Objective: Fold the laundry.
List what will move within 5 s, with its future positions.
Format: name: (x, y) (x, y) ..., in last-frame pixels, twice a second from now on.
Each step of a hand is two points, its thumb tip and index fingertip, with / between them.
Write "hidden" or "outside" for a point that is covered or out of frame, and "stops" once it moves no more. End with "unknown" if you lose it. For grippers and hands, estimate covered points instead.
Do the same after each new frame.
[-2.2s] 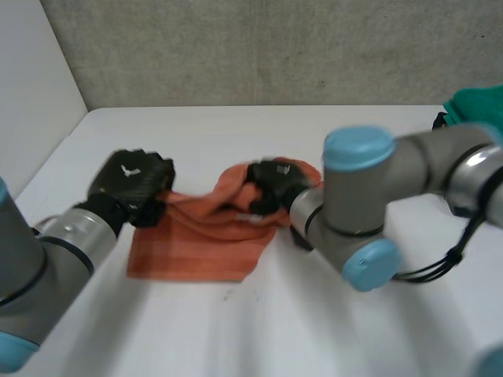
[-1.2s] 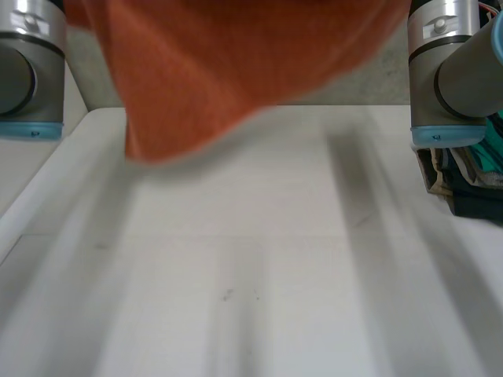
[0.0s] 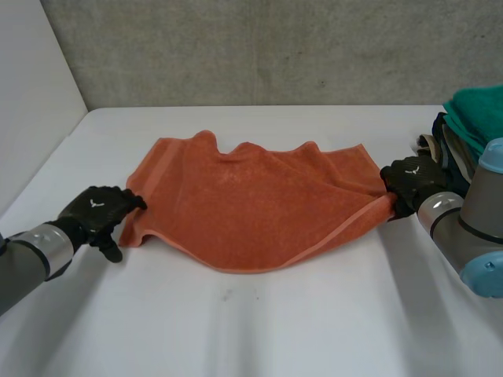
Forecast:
orange towel: (256, 200) (250, 179) (244, 159) (241, 145) (243, 142) (247, 149) (256, 189) (259, 192) (261, 195) (258, 187) (253, 154)
left black-gloved robot hand: (118, 258)/(145, 207) (85, 210)/(105, 168) (53, 161)/(65, 129) (47, 136)/(55, 111) (84, 146)/(91, 124) (112, 163)/(119, 142) (110, 194)/(119, 170) (107, 190)/(115, 168) (104, 181)/(111, 158) (98, 166)/(105, 143) (94, 159)/(101, 138)
right black-gloved robot hand: (394, 210)/(385, 185) (414, 175)/(405, 149) (434, 140)/(424, 113) (434, 127)/(424, 99) (404, 145)/(394, 119) (381, 173)/(367, 145) (384, 234)/(360, 195) (384, 256)/(363, 217) (382, 263)/(367, 224) (377, 244)/(364, 210) (377, 218)/(365, 192)

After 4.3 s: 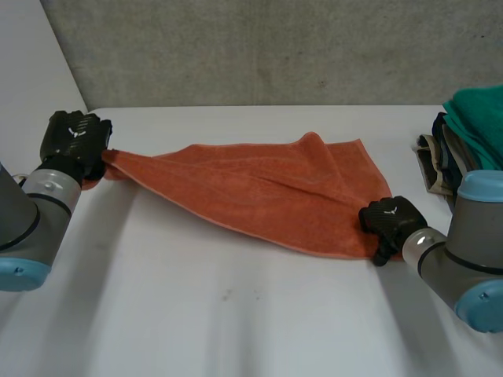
orange towel: (261, 194) (253, 177) (254, 121) (255, 65) (253, 105) (249, 207) (246, 241) (244, 229) (242, 218) (246, 220) (249, 223)
left black-gloved robot hand: (101, 170)/(108, 146) (94, 159)/(101, 138) outside outside outside (83, 278)/(108, 249) (91, 266)/(113, 227) (103, 245)/(123, 191) (115, 224)/(133, 156) (110, 225)/(128, 155) (104, 225)/(122, 154)
right black-gloved robot hand: (377, 262)/(364, 222) (377, 218)/(365, 192) outside outside outside (444, 264)/(412, 235) (436, 260)/(406, 226) (422, 253)/(397, 212) (408, 246)/(388, 198) (325, 240)/(309, 202) (242, 234)/(230, 206)

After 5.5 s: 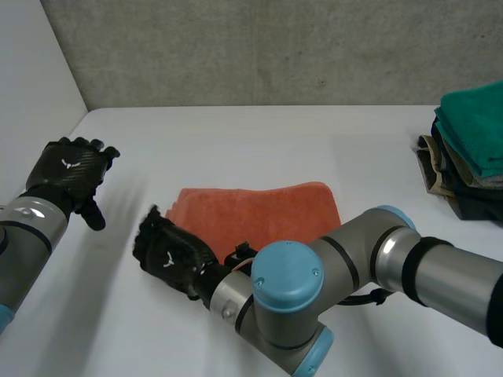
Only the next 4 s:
orange towel: (253, 226) (248, 232) (242, 237) (235, 238) (228, 239) (224, 238) (221, 235) (283, 163) (387, 47)
left black-gloved robot hand: (99, 226)/(117, 153) (133, 215)/(154, 139) (162, 207)/(185, 130) (169, 214)/(193, 140) (176, 220)/(201, 149) (192, 219)/(224, 147) (214, 213)/(257, 137) (218, 198)/(264, 118) (211, 176)/(255, 93)
right black-gloved robot hand: (160, 228)/(151, 210) (237, 219)/(218, 190) (297, 214)/(270, 172) (287, 223)/(259, 170) (278, 231)/(247, 167) (262, 244)/(231, 183) (242, 259)/(212, 209) outside outside

